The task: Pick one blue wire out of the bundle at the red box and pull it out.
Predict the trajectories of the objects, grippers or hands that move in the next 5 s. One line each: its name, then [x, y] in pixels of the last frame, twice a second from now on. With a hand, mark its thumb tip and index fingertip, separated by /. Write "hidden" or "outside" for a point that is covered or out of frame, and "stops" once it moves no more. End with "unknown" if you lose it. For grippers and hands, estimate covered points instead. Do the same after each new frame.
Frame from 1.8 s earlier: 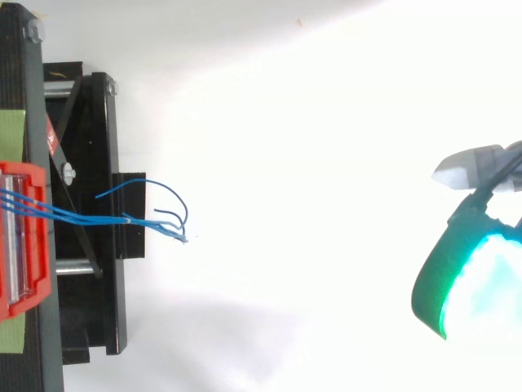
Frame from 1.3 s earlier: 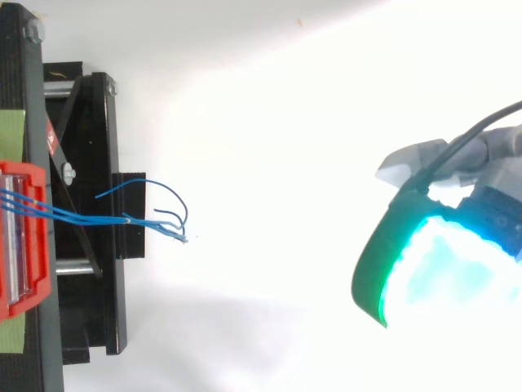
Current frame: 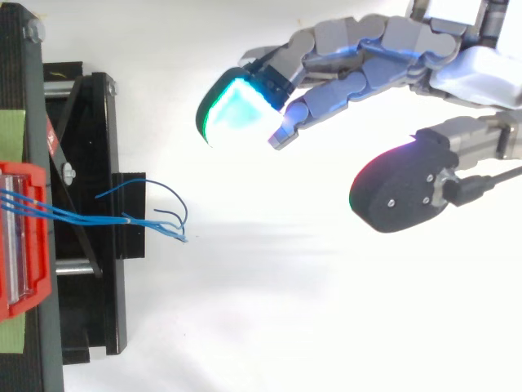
blue wire: [110, 219] [110, 219] [110, 219] [110, 219] [110, 219] [110, 219] [110, 219] [115, 232] [117, 233] [122, 230] [126, 225]
blue wire: [122, 217] [122, 217] [122, 217] [122, 217] [122, 217] [122, 217] [122, 217] [127, 233] [129, 234] [133, 231] [137, 227]
blue wire: [108, 223] [108, 223] [108, 223] [108, 223] [108, 223] [108, 223] [108, 223] [112, 236] [115, 237] [119, 234] [123, 230]
robot hand with glowing fingertips: [352, 183]/[220, 150] [294, 176]/[183, 129] [241, 191]/[149, 141] [189, 206]/[116, 153] [150, 237]/[86, 180] [143, 267]/[79, 209] [137, 264]/[80, 212] [141, 285]/[105, 253] [140, 283]/[116, 261] [135, 272]/[115, 258] [131, 266]/[113, 256]

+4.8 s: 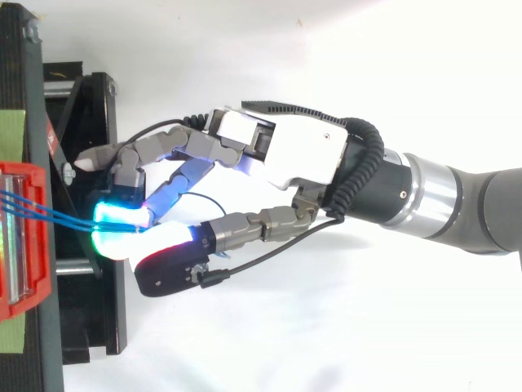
blue wire: [125, 227] [127, 223] [129, 223] [132, 224] [133, 213] [134, 200] [135, 187] [136, 180] [139, 182] [142, 187] [143, 188]
blue wire: [136, 229] [138, 225] [140, 226] [142, 226] [143, 216] [144, 201] [144, 189] [144, 182] [147, 185] [148, 191] [149, 192]
blue wire: [122, 231] [125, 228] [127, 228] [129, 229] [131, 219] [132, 206] [133, 193] [134, 187] [136, 190] [139, 196] [140, 197]
robot hand with glowing fingertips: [132, 265]/[113, 256] [130, 266]/[113, 255] [134, 277]/[121, 256] [139, 289]/[129, 258] [134, 256]/[128, 248] [134, 245]/[131, 234] [125, 234]/[129, 220] [117, 221]/[125, 213] [113, 209]/[119, 215] [108, 220]/[116, 217] [107, 222]/[111, 218]

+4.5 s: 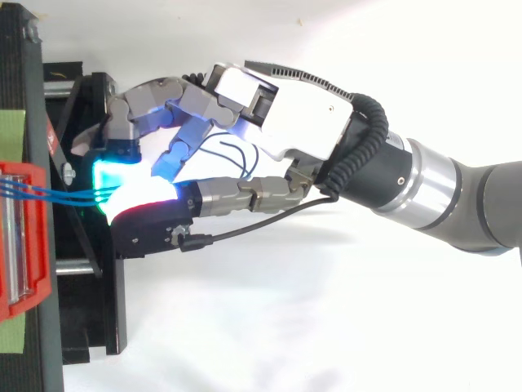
robot hand with glowing fingertips: [108, 220]/[116, 217] [107, 222]/[111, 218] [104, 228]/[109, 219] [107, 235]/[110, 220] [114, 242]/[111, 221] [112, 252]/[112, 221] [106, 242]/[112, 220] [104, 238]/[112, 220] [104, 245]/[114, 220] [102, 241]/[116, 220] [107, 257]/[116, 220]

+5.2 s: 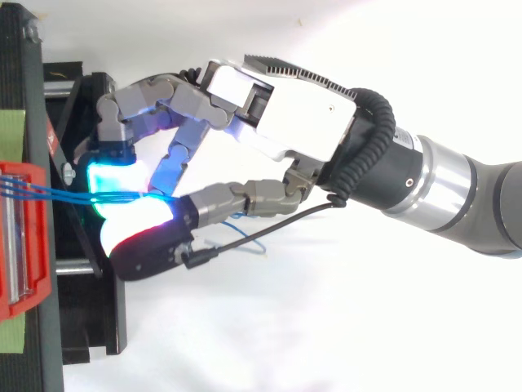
blue wire: [144, 194] [145, 194] [145, 194] [150, 194] [155, 194] [158, 194] [152, 195] [151, 195] [150, 195] [148, 196] [147, 201]
blue wire: [150, 198] [152, 198] [152, 198] [155, 198] [159, 198] [160, 198] [155, 201] [154, 201] [151, 204] [150, 206] [149, 211]
blue wire: [141, 201] [143, 203] [143, 203] [147, 212] [150, 221] [152, 227] [146, 222] [145, 220] [143, 220] [140, 217] [139, 219]
robot hand with glowing fingertips: [104, 249]/[114, 220] [99, 243]/[116, 220] [108, 261]/[115, 220] [109, 265]/[115, 220] [111, 268]/[115, 220] [111, 263]/[114, 220] [104, 239]/[112, 220] [102, 244]/[112, 220] [100, 221]/[105, 218] [95, 221]/[104, 215] [97, 231]/[104, 214]

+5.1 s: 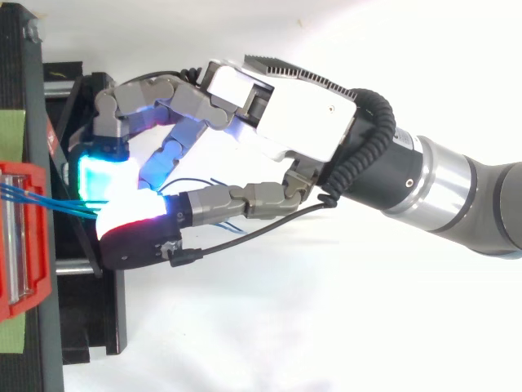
blue wire: [147, 202] [147, 205] [147, 230] [157, 239] [159, 248] [157, 255] [158, 261] [157, 259] [157, 237] [174, 217] [187, 212]
blue wire: [148, 212] [148, 216] [148, 243] [154, 256] [155, 269] [153, 277] [152, 290] [142, 297] [134, 275] [137, 237] [148, 229]
blue wire: [139, 219] [139, 222] [140, 247] [146, 261] [146, 274] [145, 282] [145, 298] [130, 305] [117, 295] [108, 271] [105, 266]
robot hand with glowing fingertips: [98, 234]/[104, 214] [95, 217]/[104, 218] [103, 274]/[107, 242] [97, 280]/[99, 253] [97, 288]/[100, 262] [98, 294]/[102, 269] [98, 301]/[101, 275] [105, 297]/[108, 275] [116, 267]/[121, 255] [194, 243]/[192, 231] [239, 235]/[236, 222]

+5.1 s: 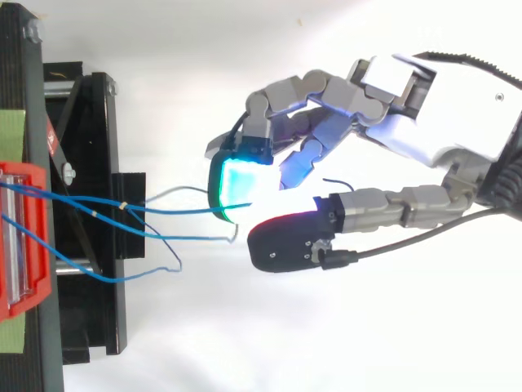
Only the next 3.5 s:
blue wire: [189, 212] [190, 202] [193, 201] [197, 199] stops
blue wire: [150, 229] [155, 222] [147, 216] [143, 209] stops
robot hand with glowing fingertips: [245, 234]/[243, 221] [247, 220]/[246, 211] [250, 215]/[253, 209] [260, 210]/[263, 205] stops

